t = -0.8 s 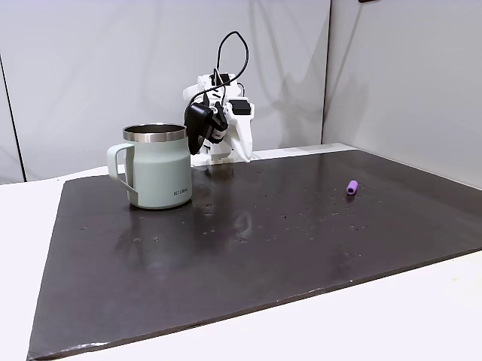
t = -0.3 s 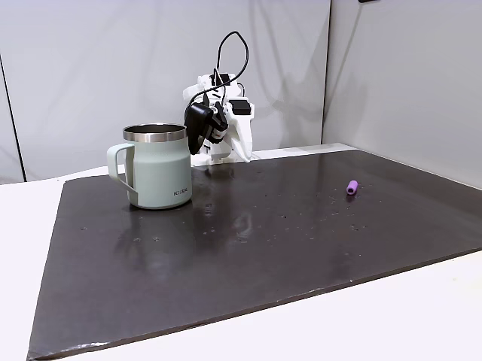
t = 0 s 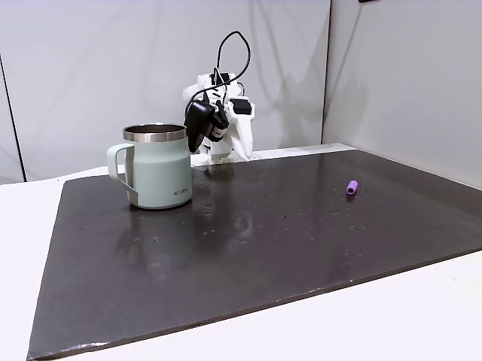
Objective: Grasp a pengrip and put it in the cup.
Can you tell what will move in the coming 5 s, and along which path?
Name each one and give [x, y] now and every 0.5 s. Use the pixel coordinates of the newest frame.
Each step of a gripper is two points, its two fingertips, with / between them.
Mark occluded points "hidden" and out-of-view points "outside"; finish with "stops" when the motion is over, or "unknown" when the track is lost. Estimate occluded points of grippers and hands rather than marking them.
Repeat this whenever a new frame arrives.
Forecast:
purple pen grip: [352, 187] [352, 187] [352, 187] [352, 187] [352, 187] [352, 187] [349, 183] [337, 164] [325, 144] [296, 122] [201, 97]
white robot gripper: [249, 160]/[246, 159] [274, 132]/[271, 130] [302, 145]/[298, 146] [329, 158]/[325, 162] [340, 168]/[329, 171] [351, 179]/[333, 180] [357, 183]/[335, 183] [343, 164]/[327, 163] [330, 145]/[319, 143] [300, 123]/[294, 121] [203, 98]/[200, 95]

